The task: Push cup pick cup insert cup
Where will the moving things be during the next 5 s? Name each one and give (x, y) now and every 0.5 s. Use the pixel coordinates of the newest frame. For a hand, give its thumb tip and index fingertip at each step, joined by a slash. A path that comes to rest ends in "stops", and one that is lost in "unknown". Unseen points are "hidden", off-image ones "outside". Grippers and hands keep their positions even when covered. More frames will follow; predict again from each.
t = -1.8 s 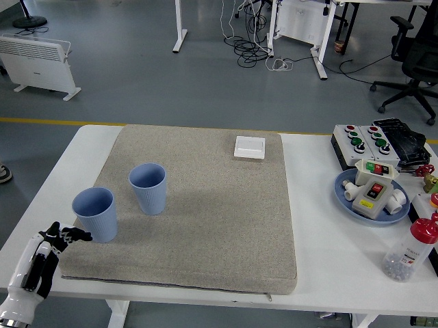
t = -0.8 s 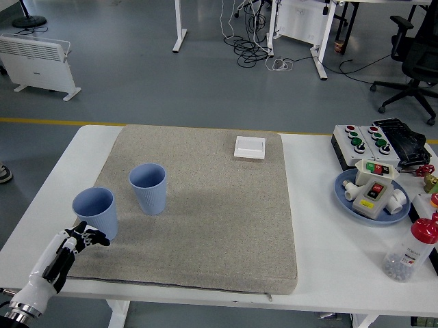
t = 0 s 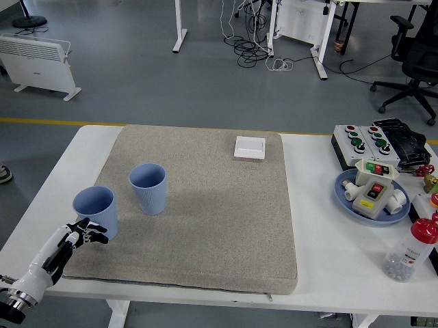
blue ribbed cup: (96, 213) (99, 208) (103, 201) (107, 193) (109, 188) (111, 184) (113, 178) (114, 174) (115, 170) stops
black and white robot hand: (87, 219)/(106, 230) (96, 215)/(113, 228) (102, 210)/(116, 221) (104, 199)/(117, 210) (106, 191)/(120, 204) (109, 188)/(124, 201) (112, 180)/(125, 193) (111, 176)/(125, 188) (112, 168)/(125, 181) (111, 164)/(125, 176) (103, 144)/(120, 152)

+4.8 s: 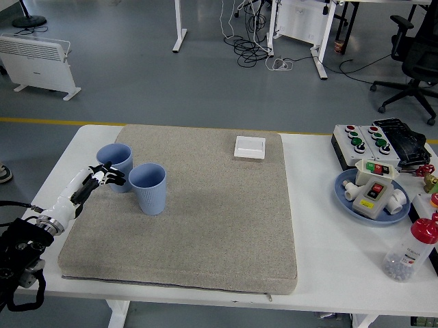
blue ribbed cup: (149, 189) (149, 189) (149, 189) (149, 189) (149, 189) (149, 189) (148, 188) (141, 143) (114, 122) (112, 133) (107, 135)
black and white robot hand: (109, 163)/(124, 175) (94, 114)/(114, 118) (154, 167)/(160, 142) (171, 198)/(176, 158) (161, 201)/(171, 162) (157, 199)/(169, 169) (154, 198)/(167, 169) (148, 153)/(160, 121) (125, 130)/(132, 99) (121, 139)/(129, 111) (117, 141)/(124, 112)

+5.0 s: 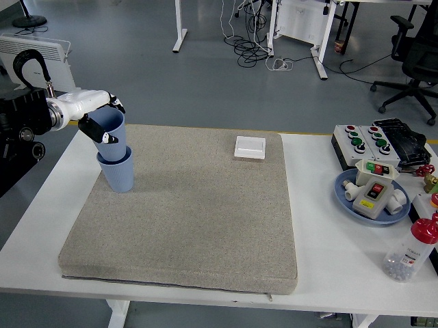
blue ribbed cup: (107, 135) (106, 139) (107, 140) (113, 157) (114, 161) stops
black and white robot hand: (117, 141)/(124, 112) (115, 145)/(122, 116) (116, 146)/(123, 117) (121, 146)/(123, 109) (123, 143)/(122, 102) (104, 105)/(104, 77) (47, 84)/(63, 85) (0, 158)/(25, 144) (2, 175)/(31, 165) stops

